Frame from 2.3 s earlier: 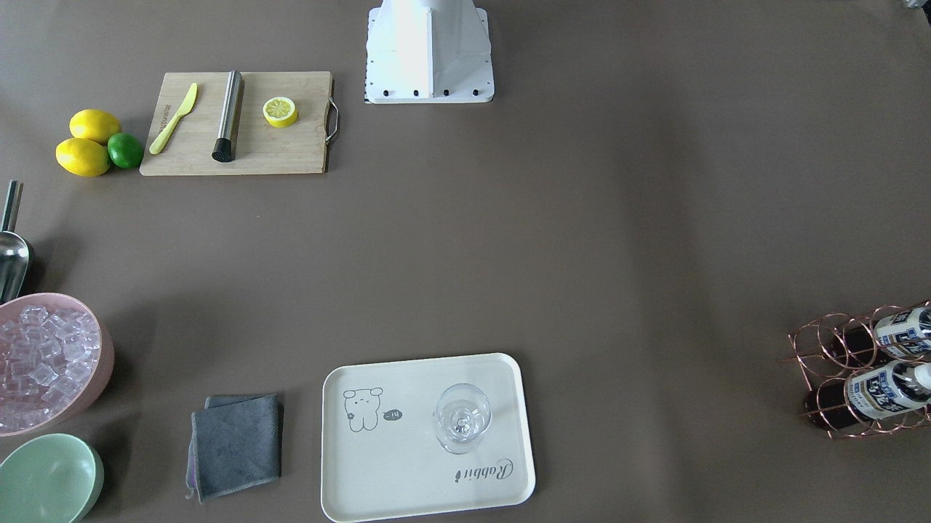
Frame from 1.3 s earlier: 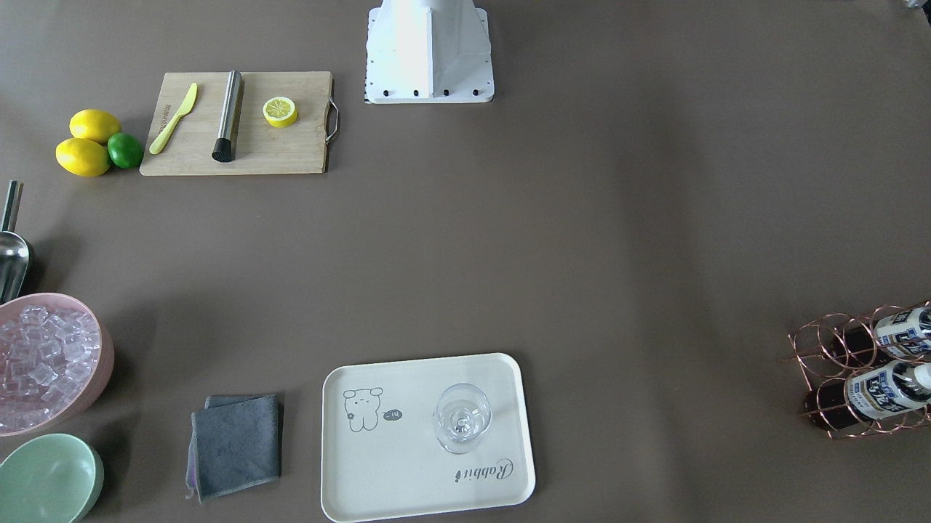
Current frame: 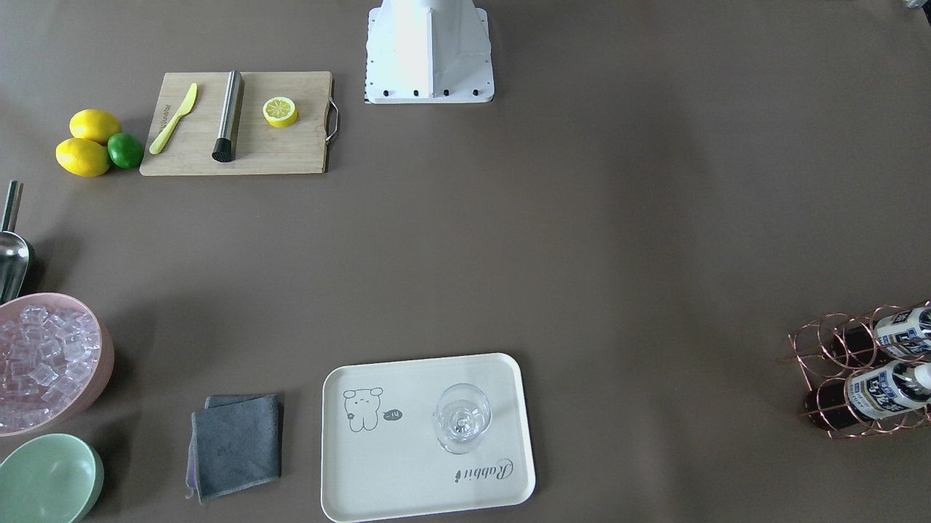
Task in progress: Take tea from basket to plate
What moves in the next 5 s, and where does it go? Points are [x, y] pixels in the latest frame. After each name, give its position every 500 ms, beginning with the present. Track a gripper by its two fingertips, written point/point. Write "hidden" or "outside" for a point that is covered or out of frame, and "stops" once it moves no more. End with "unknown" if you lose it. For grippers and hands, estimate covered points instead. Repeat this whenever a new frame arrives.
tea bottle with white cap: [874, 394] [874, 394] [874, 394] [874, 394] [874, 394] [874, 394] [874, 394] [874, 394] [874, 394] [888, 399] [902, 405]
tea bottle with white cap: [895, 336] [895, 336] [895, 336] [895, 336] [895, 336] [895, 336] [895, 336] [895, 336] [895, 336] [901, 329] [909, 323]

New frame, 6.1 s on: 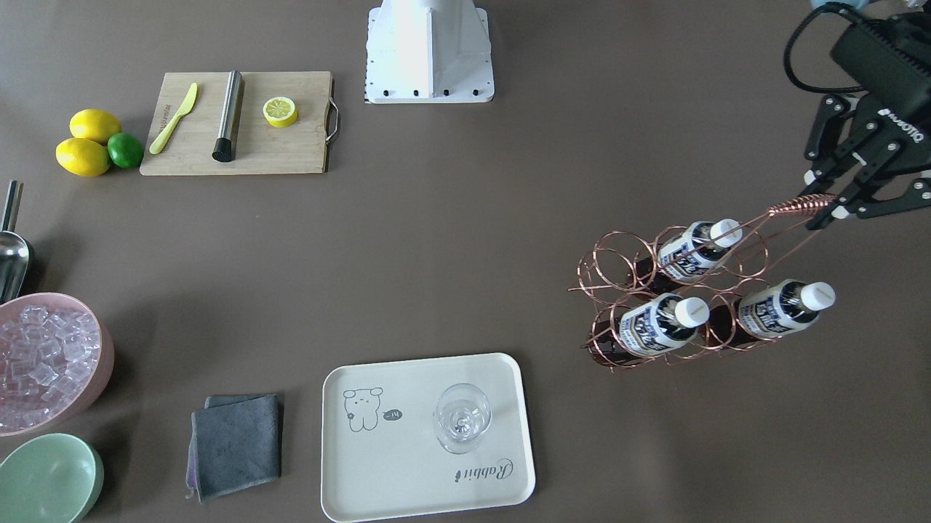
copper wire basket: [684, 291] [600, 266] [515, 241] [477, 236] [447, 234] [450, 234] stops
tea bottle with white cap: [647, 330] [555, 300] [463, 270] [424, 263] [393, 260] [396, 259] stops
tea bottle with white cap: [687, 254] [602, 232] [518, 210] [479, 206] [447, 203] stops
tea bottle with white cap: [768, 314] [675, 293] [582, 271] [542, 265] [509, 260] [511, 257] [513, 253] stops
robot's left gripper: [789, 232]/[777, 215] [639, 215]/[633, 200] [551, 199]/[546, 184] [491, 179]/[488, 165] [462, 194]/[459, 180] [450, 196]/[447, 182] [451, 193]/[448, 179] [457, 189]/[454, 176] [460, 185]/[457, 172] stops
robot's right gripper: outside outside outside outside outside [56, 214]/outside [162, 219]/[107, 274] [267, 216]/[216, 272] [345, 212]/[299, 265] [403, 228]/[355, 277] [419, 224]/[373, 271]

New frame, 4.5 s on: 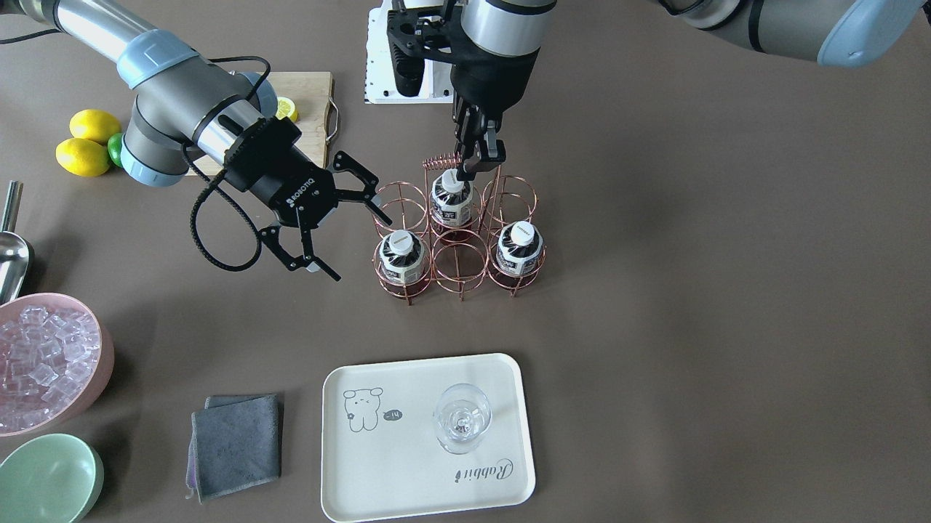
copper wire basket: [457, 232] [457, 232] [457, 232] [456, 232] [456, 231] [455, 231] [455, 232] [454, 232] [457, 239] [462, 250] [468, 260]
tea bottle with white cap: [402, 257] [402, 256] [401, 255] [398, 248] [394, 242] [380, 263] [352, 313] [325, 363] [326, 391] [350, 403] [373, 414]
tea bottle with white cap: [452, 200] [452, 200] [451, 199] [450, 199] [449, 199] [448, 199] [448, 200] [448, 200] [453, 206] [463, 216] [472, 226]
tea bottle with white cap: [516, 250] [516, 248] [515, 247] [516, 246] [516, 246] [516, 246] [516, 246] [516, 247] [523, 255] [534, 269] [546, 283]
robot's left gripper: [463, 185]/[460, 172] [462, 183]/[458, 169] [460, 181]/[456, 168] [460, 183]/[457, 170] [461, 184]/[458, 171] [461, 183]/[458, 169] [461, 182]/[458, 169] [461, 183]/[458, 169] [466, 185]/[462, 172] [483, 193]/[479, 179] [520, 202]/[514, 187]
robot's right gripper: [404, 228]/[356, 277] [419, 224]/[374, 271] [422, 231]/[386, 268] [414, 246]/[398, 263] [411, 220]/[392, 238] [391, 207]/[369, 226] [349, 231]/[324, 250] [300, 335]/[271, 356] [346, 399]/[319, 416] [371, 416]/[345, 431] [391, 415]/[367, 429]

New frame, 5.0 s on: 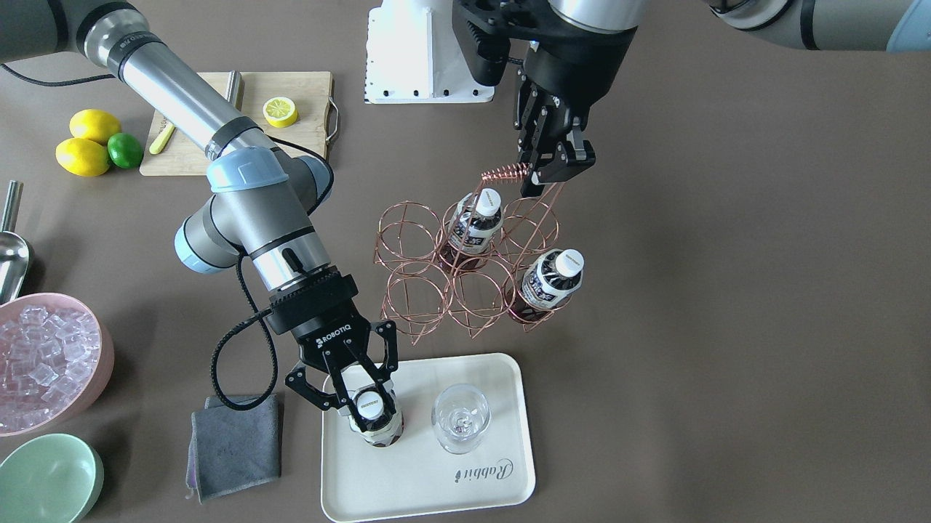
copper wire basket: [468, 261] [570, 283] [671, 305] [753, 327] [800, 347] [846, 367] [871, 377] [867, 371] [863, 367] stops
tea bottle with white cap: [473, 227] [574, 247] [675, 267] [760, 288] [814, 310] [867, 332] [896, 342] [892, 337] [886, 332] [879, 325] [874, 321]
tea bottle with white cap: [547, 285] [655, 304] [764, 324] [846, 345] [878, 368] [910, 391] [928, 403] [926, 401] [924, 398] [919, 393] [916, 391]
robot's left gripper: [526, 203]/[520, 188] [644, 227]/[634, 210] [801, 247]/[787, 230] outside outside outside outside outside outside outside outside
robot's right gripper: [392, 414]/[368, 429] [421, 390]/[361, 426] [418, 388]/[350, 431] [382, 369]/[306, 414] [280, 316]/[204, 349] [178, 285]/[105, 302] [43, 261]/outside outside outside stops

